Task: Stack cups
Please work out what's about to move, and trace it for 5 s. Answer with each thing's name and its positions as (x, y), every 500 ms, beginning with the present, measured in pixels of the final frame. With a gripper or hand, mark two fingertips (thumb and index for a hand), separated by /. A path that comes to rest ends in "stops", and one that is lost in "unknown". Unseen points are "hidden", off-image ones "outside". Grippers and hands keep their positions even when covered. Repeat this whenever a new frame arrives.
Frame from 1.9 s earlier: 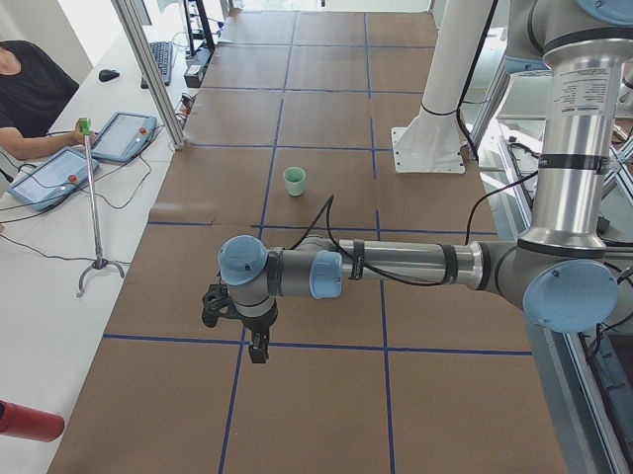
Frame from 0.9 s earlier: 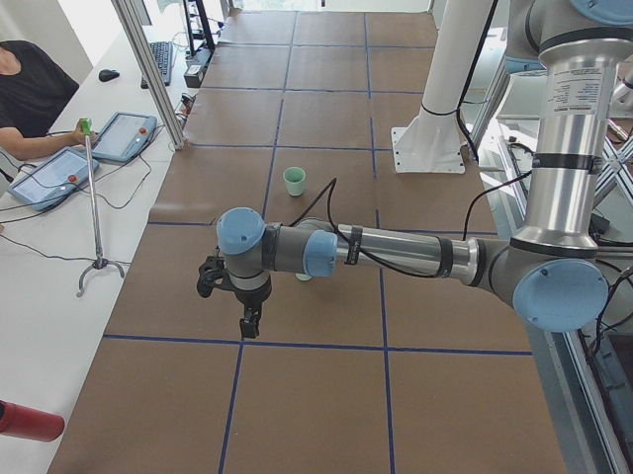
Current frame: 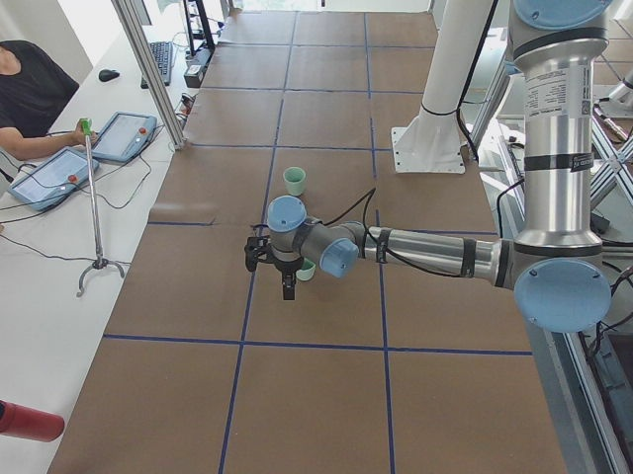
light green cup: (305, 268) (305, 268) (305, 268) (305, 268) (306, 260) (309, 244) (301, 211) (291, 172) (293, 154) (293, 157) (293, 161)
black two-finger gripper: (289, 299)/(290, 286) (301, 290)/(302, 278) (303, 290)/(304, 277) (304, 290)/(305, 277) (306, 280)/(307, 269) (308, 261)/(309, 252) (301, 223)/(302, 217) (292, 182)/(292, 176) (295, 164)/(293, 160) (295, 167)/(293, 162) (295, 170)/(293, 165)
person's hand: (85, 128)/(95, 135) (85, 128)/(95, 135) (78, 124)/(85, 129) (69, 119)/(75, 123) (51, 102)/(56, 103) (23, 74)/(30, 70) (11, 64)/(18, 58) stops

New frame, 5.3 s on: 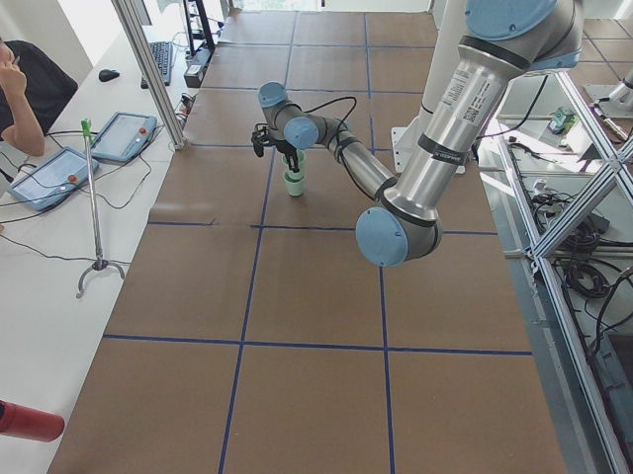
light green cup: (294, 163) (294, 163) (294, 164) (294, 169) (294, 174) stops
black two-finger gripper: (296, 172)/(294, 167) (296, 172)/(294, 167) (295, 173)/(293, 167) (288, 176)/(286, 169) (280, 180)/(279, 172) (266, 208)/(266, 198) (240, 272)/(244, 260) (241, 313)/(245, 300) (248, 348)/(252, 334) (250, 359)/(254, 345) (251, 357)/(254, 343)
person's hand: (11, 63)/(19, 56) (10, 61)/(18, 53) (11, 59)/(19, 51) (19, 62)/(28, 58) (28, 64)/(36, 66) (44, 83)/(52, 89) (72, 126)/(79, 135) (80, 132)/(87, 141) (83, 130)/(92, 137) stops

